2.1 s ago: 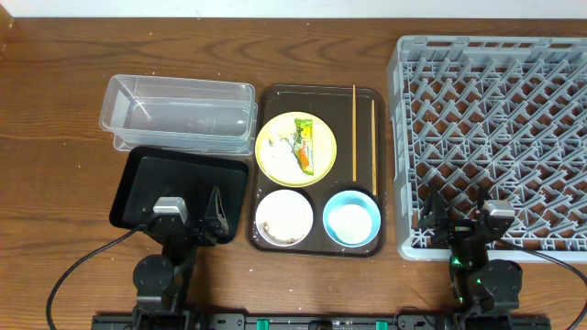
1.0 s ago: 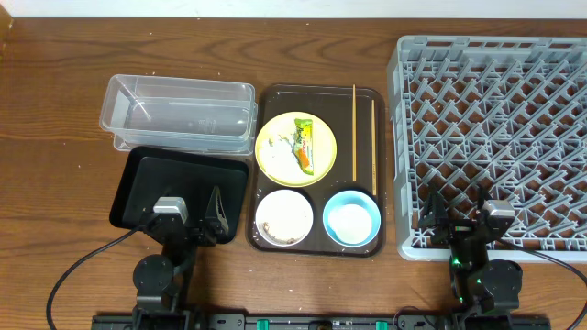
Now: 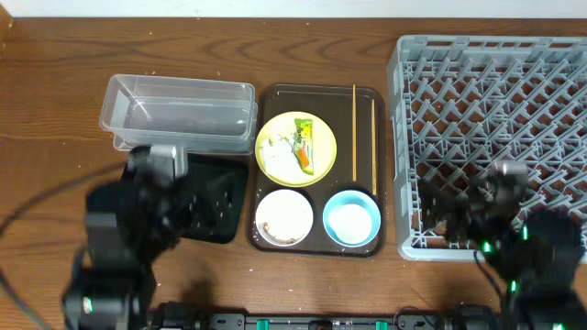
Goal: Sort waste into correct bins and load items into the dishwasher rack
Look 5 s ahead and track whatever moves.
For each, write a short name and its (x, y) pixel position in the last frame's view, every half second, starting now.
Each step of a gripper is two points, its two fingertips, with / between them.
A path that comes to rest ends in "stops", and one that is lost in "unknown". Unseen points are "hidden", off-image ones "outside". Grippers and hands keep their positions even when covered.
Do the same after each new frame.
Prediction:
white cup: (351, 223) (351, 223) (352, 223) (336, 197) (320, 172) (337, 174) (415, 158) (454, 181) (465, 195) stops
robot's left gripper: (192, 167)/(237, 173) (276, 185)/(307, 195) (326, 213)/(344, 223) (327, 202)/(328, 203) (303, 169)/(304, 169) (304, 174)/(307, 177) (274, 181)/(291, 183) (269, 180)/(288, 181) (271, 182)/(291, 185) (295, 195)/(314, 202) (301, 206)/(314, 208)
robot's right gripper: (419, 179)/(465, 177) (405, 154)/(447, 158) (404, 159)/(446, 164) (404, 161)/(445, 167) (360, 185)/(375, 155) (330, 198)/(334, 176) (439, 183)/(459, 187) (468, 194)/(492, 207) (448, 172)/(486, 192) (439, 169)/(477, 179) (436, 175)/(474, 185)

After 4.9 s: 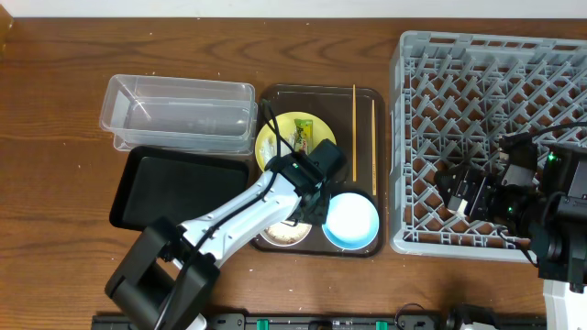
pale pink bowl: (284, 217) (283, 209) (282, 203) (259, 188) (230, 179) (223, 176) (232, 185) (252, 202) (269, 216) (276, 220) (276, 219)
leftover rice: (283, 220) (283, 211) (282, 205) (256, 194) (222, 193) (213, 203) (209, 205) (208, 202) stops
robot's left gripper: (300, 210)/(316, 213) (305, 205)/(310, 206) (306, 211)/(307, 211) (279, 169)/(280, 169) (225, 170)/(225, 170) (215, 164)/(215, 164) (214, 162)/(214, 162) (247, 187)/(247, 187) (292, 210)/(295, 211) (297, 179)/(323, 185) (291, 149)/(313, 155)

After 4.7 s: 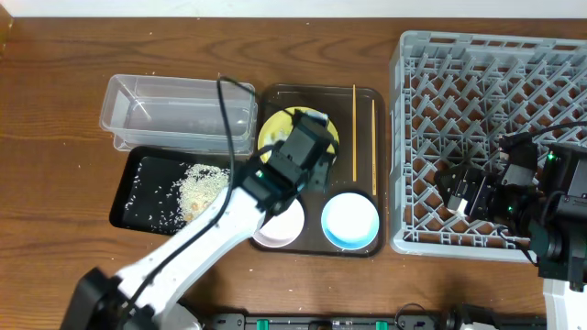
green and orange snack wrapper: hidden hidden (303, 134) (253, 82) hidden (223, 115) (221, 117) (218, 120) hidden (218, 120) (218, 120)
robot's left gripper: (299, 150)/(326, 158) (299, 160)/(308, 163) (302, 151)/(303, 151) (210, 111)/(229, 109) (271, 129)/(298, 135) (281, 159)/(288, 162) (250, 111)/(251, 111) (207, 125)/(240, 126) (207, 139)/(247, 144) (203, 144)/(250, 151) (201, 148)/(251, 156)

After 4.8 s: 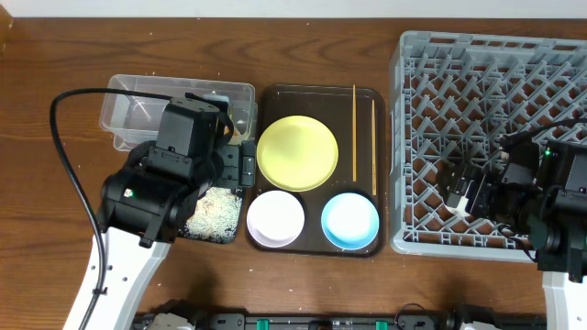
pale pink bowl: (275, 218) (275, 218) (275, 218) (275, 218) (275, 218) (275, 218) (275, 218) (275, 218) (275, 218) (276, 221) (400, 168)
robot's left gripper: (202, 144)/(251, 151) (198, 128)/(249, 137) (165, 154)/(219, 160) (161, 180)/(213, 185) (178, 184)/(225, 189) stops
robot's right gripper: (438, 174)/(482, 187) (438, 174)/(482, 187) (438, 174)/(482, 188) (438, 174)/(482, 188) (438, 174)/(482, 188) (438, 174)/(482, 188) (441, 164)/(485, 176) (346, 208)/(382, 194) (282, 201)/(303, 188) (297, 203)/(297, 203) (452, 110)/(452, 110)

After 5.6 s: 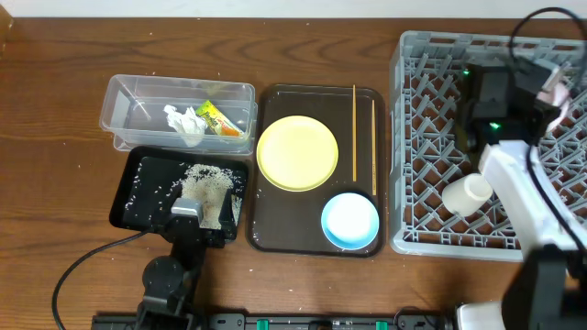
pale pink bowl: (549, 105) (511, 120) (471, 136) (470, 137) (470, 137) (470, 137) hidden (470, 137) (467, 137) (463, 137) (461, 138)
blue bowl: (349, 221) (349, 221) (349, 221) (349, 221) (348, 218) (373, 180) (498, 84) (545, 117) (540, 128) (521, 133) (509, 137)
robot's right gripper: (558, 111)/(558, 111) (507, 111)/(513, 111) (446, 107)/(492, 101) (342, 198)/(377, 183) (363, 205)/(373, 200) (383, 162)/(383, 162) (582, 100)/(582, 100) (583, 128)/(583, 128) (505, 131)/(545, 128) (450, 96)/(499, 97) (332, 163)/(353, 159)

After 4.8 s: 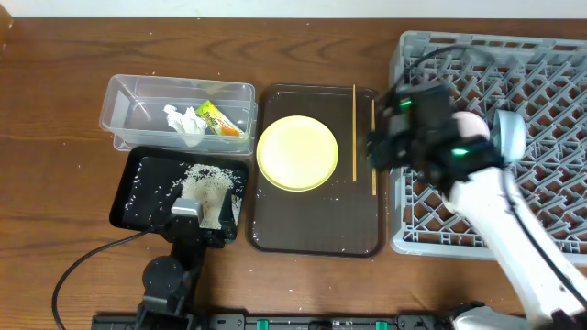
wooden chopstick: (354, 133) (354, 133) (345, 146) (342, 156) (349, 155) (411, 123) hidden (410, 128) (410, 128) hidden hidden
wooden chopstick: (373, 148) (373, 148) (373, 148) (373, 148) (373, 148) (373, 148) (373, 148) (373, 148) (373, 148) (377, 130) (403, 106)
robot's right gripper: (355, 149)/(384, 144) (331, 161)/(343, 160) (342, 167)/(355, 166) (346, 159)/(349, 159) (349, 166)/(349, 166) (419, 113)/(419, 113) (410, 137)/(424, 139) (355, 151)/(377, 149) (364, 155)/(377, 154) (364, 161)/(364, 161) (419, 126)/(419, 126)

